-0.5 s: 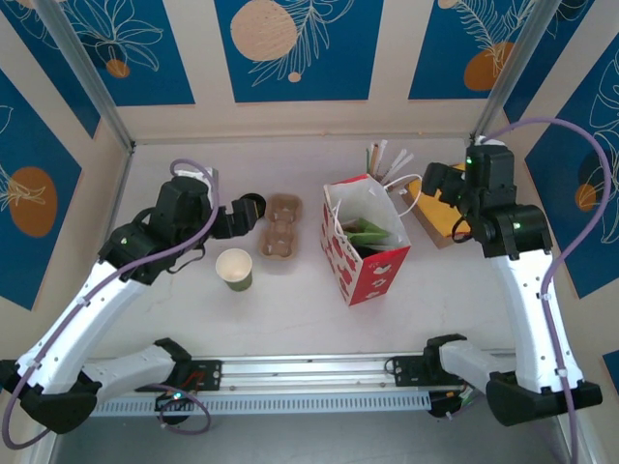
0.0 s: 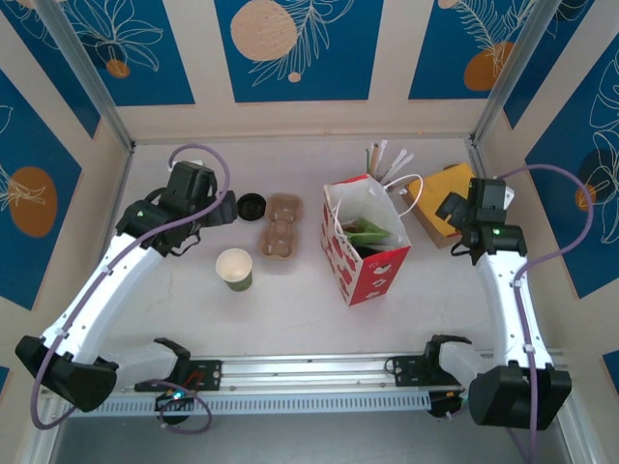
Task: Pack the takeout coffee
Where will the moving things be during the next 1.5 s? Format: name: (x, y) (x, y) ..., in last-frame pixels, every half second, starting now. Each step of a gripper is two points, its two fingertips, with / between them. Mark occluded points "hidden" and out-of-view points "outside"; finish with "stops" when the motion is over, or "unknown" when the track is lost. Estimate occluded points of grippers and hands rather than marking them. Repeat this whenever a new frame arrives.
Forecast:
robot's left gripper: (184, 208)/(225, 202) (157, 239)/(195, 233) (167, 224)/(202, 221) (179, 224)/(213, 224)
robot's right gripper: (454, 208)/(488, 229) (413, 229)/(445, 239) (399, 215)/(430, 217) (394, 215)/(425, 215)

